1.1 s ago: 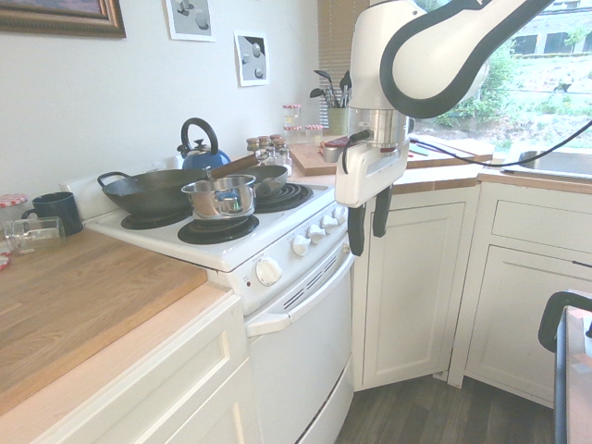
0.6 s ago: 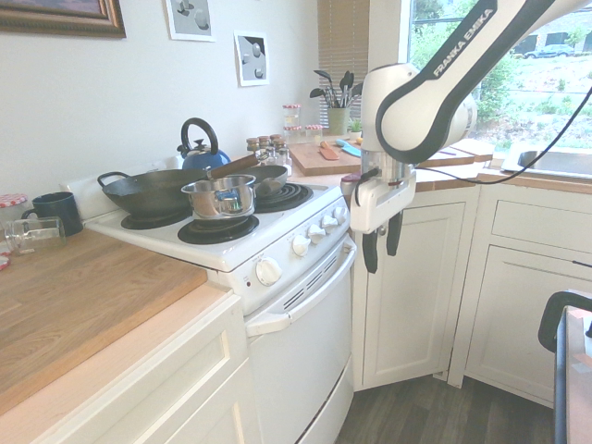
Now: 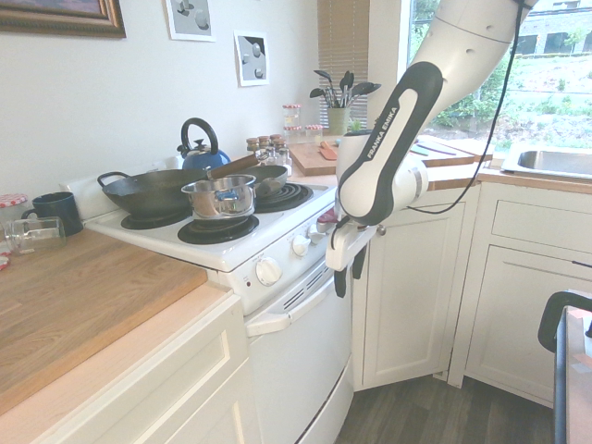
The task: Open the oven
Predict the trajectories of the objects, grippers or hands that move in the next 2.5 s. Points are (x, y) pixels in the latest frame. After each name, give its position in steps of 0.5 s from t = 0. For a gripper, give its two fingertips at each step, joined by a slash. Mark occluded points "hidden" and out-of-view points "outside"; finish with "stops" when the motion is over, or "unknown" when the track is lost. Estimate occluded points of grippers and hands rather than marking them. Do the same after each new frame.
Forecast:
white oven door: (302, 343) (302, 343) (303, 344) (309, 346) (327, 350) (342, 353)
robot gripper: (340, 297)/(356, 278) (316, 295)/(333, 278) (312, 300)/(330, 282) (331, 296)/(346, 279) (372, 298)/(384, 281) (404, 300)/(414, 283)

